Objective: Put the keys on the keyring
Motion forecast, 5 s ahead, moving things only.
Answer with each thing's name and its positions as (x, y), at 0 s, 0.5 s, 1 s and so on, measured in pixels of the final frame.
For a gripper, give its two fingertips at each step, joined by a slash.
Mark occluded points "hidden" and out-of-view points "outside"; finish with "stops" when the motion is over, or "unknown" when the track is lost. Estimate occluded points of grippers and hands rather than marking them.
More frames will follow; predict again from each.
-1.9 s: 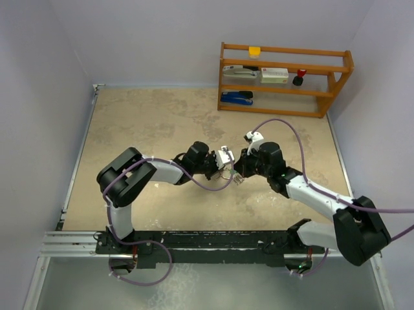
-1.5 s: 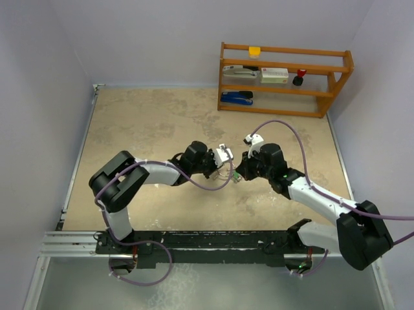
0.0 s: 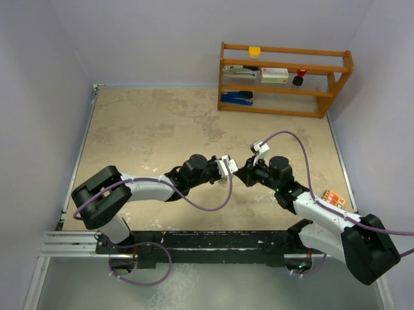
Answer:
metal keyring with keys: (224, 178) (223, 179) (222, 180) (222, 180) (222, 181) (222, 181) (222, 181) stops
key with green tag: hidden hidden hidden hidden hidden hidden hidden hidden (232, 180) (242, 176) (247, 175)
robot's left gripper: (227, 166)/(228, 166) (226, 167)/(226, 168) (226, 170)/(226, 171) (226, 171)/(226, 171) (227, 171)/(227, 172) (226, 172)/(226, 172) (226, 171)/(226, 172) (227, 169)/(227, 169) (225, 166)/(226, 167) (219, 158)/(225, 167) (209, 151)/(220, 159)
robot's right gripper: (234, 172)/(234, 172) (234, 169)/(234, 169) (232, 169)/(232, 169) (230, 170)/(230, 170) (228, 170)/(228, 170) (227, 170)/(227, 170) (227, 171)/(227, 171) (229, 172)/(229, 172) (232, 172)/(232, 172) (244, 170)/(244, 170) (249, 168)/(255, 168)

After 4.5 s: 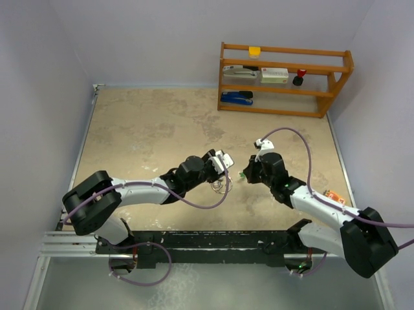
metal keyring with keys: (219, 185) (220, 184) (221, 183) (221, 183) (221, 183) (221, 183) (221, 183) (221, 184) (218, 182) (208, 170) (213, 166)
key with green tag: (242, 176) (247, 175) (250, 175) (250, 175) hidden (250, 175) (250, 175) (250, 175) hidden (250, 175) hidden
robot's left gripper: (219, 157)/(225, 166) (209, 151)/(220, 159) (200, 145)/(212, 150) (196, 145)/(208, 148) (180, 144)/(193, 145) (175, 145)/(188, 145) (175, 145)/(187, 145) (175, 145)/(187, 145) (175, 145)/(187, 145) (184, 145)/(197, 147) (191, 144)/(204, 148)
robot's right gripper: (244, 170)/(244, 170) (249, 168)/(255, 168) (237, 162)/(245, 160) (217, 171)/(223, 168) (207, 171)/(212, 167) (203, 173)/(207, 170) (204, 174)/(207, 171) (204, 176)/(207, 174) (206, 176)/(206, 176) (208, 154)/(208, 154) (216, 148)/(216, 148)

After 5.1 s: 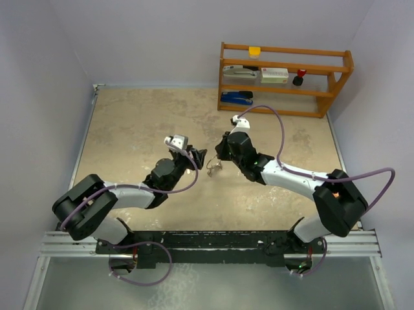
metal keyring with keys: (214, 166) (215, 160) (216, 160) (218, 164) (220, 166) (219, 164) (216, 161) (214, 160) (212, 157) (209, 154) (212, 157)
robot's left gripper: (194, 145)/(206, 149) (203, 149)/(217, 157) (202, 147)/(216, 156) (205, 148)/(218, 159) (213, 150)/(223, 159) (218, 150)/(224, 157) (221, 152)/(223, 154) (220, 152)/(222, 153) (217, 149)/(218, 150) (212, 146)/(213, 147) (218, 152)/(219, 153)
robot's right gripper: (217, 147)/(217, 147) (219, 142)/(219, 142) (220, 144)/(220, 144) (220, 146)/(220, 146) (220, 148)/(220, 148) (220, 151)/(220, 151) (221, 150)/(221, 150) (221, 150)/(221, 150) (220, 149)/(220, 149) (227, 152)/(227, 152) (240, 154)/(242, 154)

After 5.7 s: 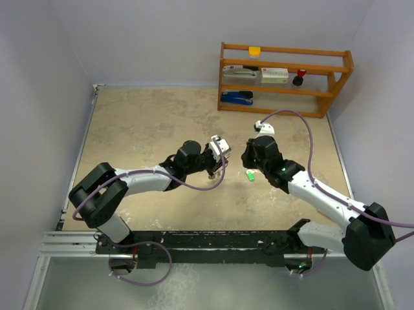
robot's right gripper: (243, 156)/(244, 156) (246, 163)/(248, 163) (243, 172)/(247, 172) (241, 171)/(245, 171) (245, 170)/(246, 171) (248, 164)/(250, 164) (248, 165)/(254, 165) (247, 166)/(252, 166) stops

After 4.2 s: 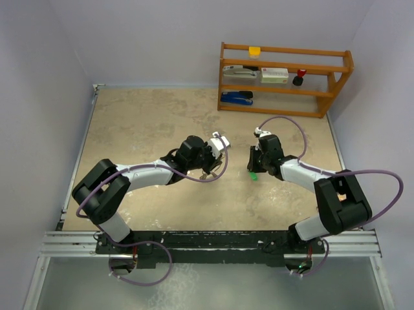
key with green tag: (253, 175) (252, 174) (251, 172) (246, 165) (240, 167) (235, 174) (233, 178) (231, 179) stops
robot's right gripper: (248, 167)/(251, 166) (250, 168)/(250, 168) (251, 162)/(251, 162) (246, 157)/(246, 157) (240, 158)/(240, 158) (241, 160)/(245, 159) (235, 170)/(240, 169) (227, 179)/(231, 177) (228, 172)/(234, 171) (233, 178)/(239, 176) (232, 177)/(239, 175)

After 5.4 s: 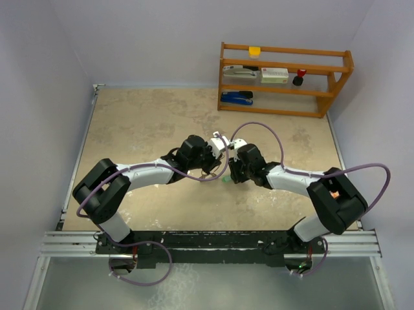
key with green tag: (228, 178) (230, 176) (231, 175) (231, 174) (231, 174) (231, 174) (235, 173) (237, 167) (235, 167) (231, 167) (226, 169)
robot's right gripper: (231, 176)/(237, 174) (234, 173)/(234, 173) (235, 168)/(238, 167) (237, 173)/(241, 171) (235, 175)/(239, 172) (235, 175)/(238, 173) (237, 174)/(237, 174) (238, 163)/(238, 163) (239, 163)/(239, 163) (231, 165)/(231, 165) (226, 166)/(226, 166)

